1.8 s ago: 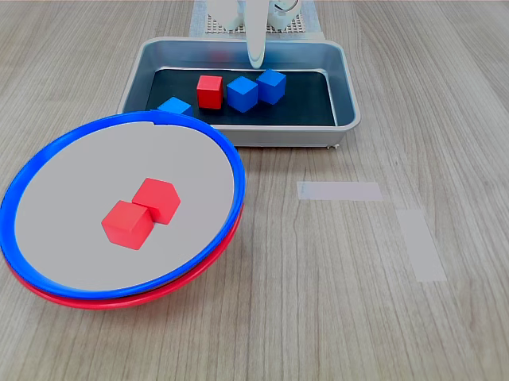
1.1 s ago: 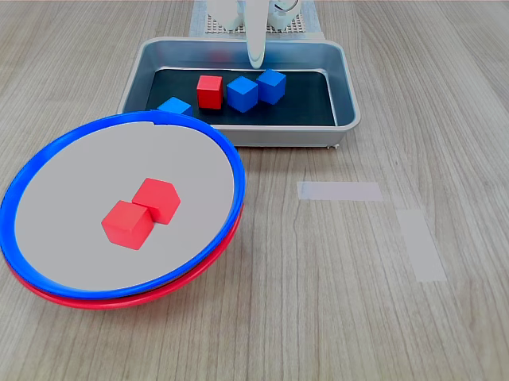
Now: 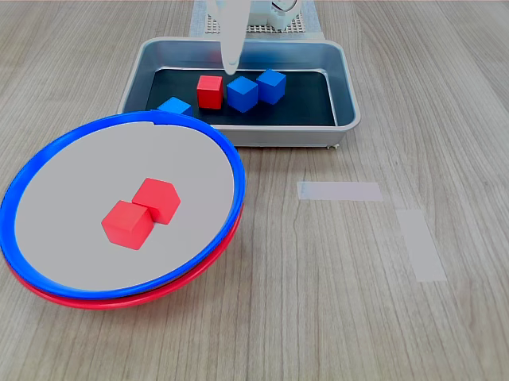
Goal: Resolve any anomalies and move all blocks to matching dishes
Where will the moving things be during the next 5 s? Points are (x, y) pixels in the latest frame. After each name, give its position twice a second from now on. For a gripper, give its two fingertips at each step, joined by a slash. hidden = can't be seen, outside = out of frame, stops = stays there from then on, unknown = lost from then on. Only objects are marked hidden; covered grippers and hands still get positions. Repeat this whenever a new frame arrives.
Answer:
blue-rimmed dish: (122, 205) (122, 205) (117, 202) (112, 198) (107, 195) (146, 161) (185, 127) (281, 161) (390, 210) (379, 212) (375, 210)
red cube: (157, 201) (157, 201) (150, 199) (143, 197) (137, 195) (176, 166) (215, 138) (292, 166) (379, 210) (369, 212) (367, 212)
red cube: (127, 225) (127, 225) (123, 227) (119, 229) (115, 232) (164, 208) (214, 185) (301, 208) (398, 242) (394, 240) (391, 239)
white robot gripper: (231, 73)/(230, 70) (192, 114)/(190, 121) (178, 119)/(174, 124) (164, 123)/(158, 128) (150, 127)/(142, 132) (171, 95)/(166, 99) (191, 63)/(189, 67) (251, 99)/(255, 104) (321, 152)/(332, 159) (301, 162)/(320, 171) (273, 140)/(296, 149)

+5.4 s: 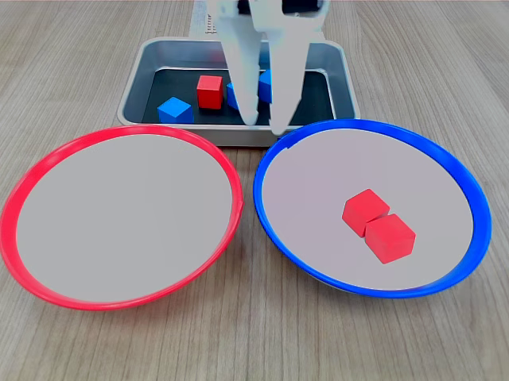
red cube: (366, 212) (366, 212) (366, 212) (366, 212) (366, 212) (366, 212) (366, 212) (368, 211) (370, 181) (265, 149) (125, 187)
blue cube: (271, 87) (271, 87) (270, 87) (298, 83) (337, 177) (339, 205) (341, 233) (342, 235) stops
white robot gripper: (250, 123)/(278, 133) (243, 62)/(269, 73) (253, 75)/(287, 93) (286, 67)/(314, 89) (324, 161)/(357, 186) (328, 171)/(378, 187) (332, 182)/(398, 187) (332, 200)/(392, 194) (344, 189)/(394, 185) (244, 155)/(281, 167) (107, 164)/(126, 185)

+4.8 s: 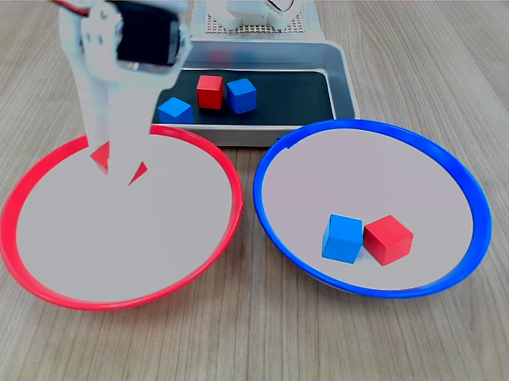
red cube: (118, 161) (136, 226) (139, 239) stops
red cube: (388, 240) (388, 240) (388, 240) (388, 240) (388, 240) (388, 240) (388, 240) (387, 239) (386, 238) (382, 233) (378, 227)
blue cube: (343, 238) (343, 238) (343, 238) (343, 238) (343, 238) (343, 238) (343, 238) (343, 238) (342, 239) (336, 241) (331, 242)
blue cube: (175, 114) (175, 114) (175, 114) (175, 114) (183, 99) (320, 127) (344, 184) (344, 211) (343, 211) (334, 209) (325, 207)
white robot gripper: (106, 161)/(120, 185) (110, 168)/(135, 186) (141, 116)/(173, 134) (157, 101)/(191, 117) (168, 98)/(198, 115) (301, 134)/(341, 146) (325, 182)/(381, 196) (345, 175)/(434, 193) (371, 186)/(446, 218) (364, 197)/(419, 227) (357, 208)/(391, 235)

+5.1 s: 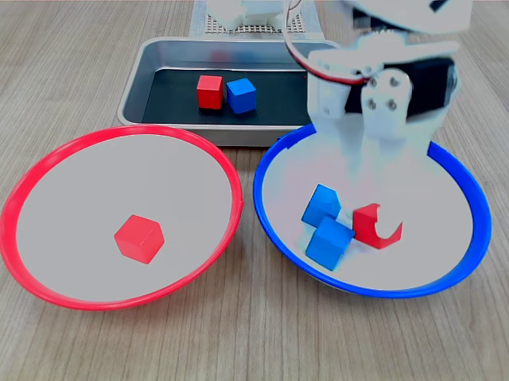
red cube: (139, 239) (139, 239) (139, 239) (142, 241) (143, 241) (143, 241) (143, 241) (142, 242) (136, 246) stops
red cube: (377, 226) (239, 137) (108, 188) (115, 212) (117, 217) stops
red cube: (210, 92) (210, 92) (210, 92) (210, 92) (210, 92) (211, 92) (208, 91) (183, 111) (173, 222) (169, 229) (169, 229)
white robot gripper: (355, 210)/(386, 237) (216, 123)/(233, 141) (102, 167)/(107, 183) (144, 58)/(165, 80) (187, 53)/(197, 76) (202, 81)/(204, 102) (208, 88)/(210, 108) (180, 104)/(184, 123) (172, 155)/(181, 180) (207, 62)/(232, 84) (228, 78)/(251, 99)

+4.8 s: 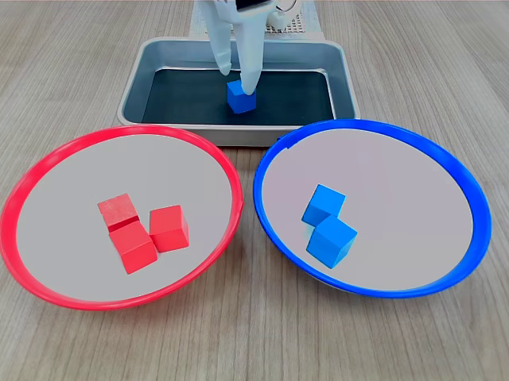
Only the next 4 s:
blue cube: (241, 95) (241, 95) (287, 83) (330, 163) (374, 242) stops
white robot gripper: (225, 74)/(248, 94) (231, 84)/(254, 107) (271, 74)/(298, 93) (278, 58)/(294, 71) (285, 42)/(290, 49) (254, 48)/(253, 38) (253, 66)/(252, 59) stops

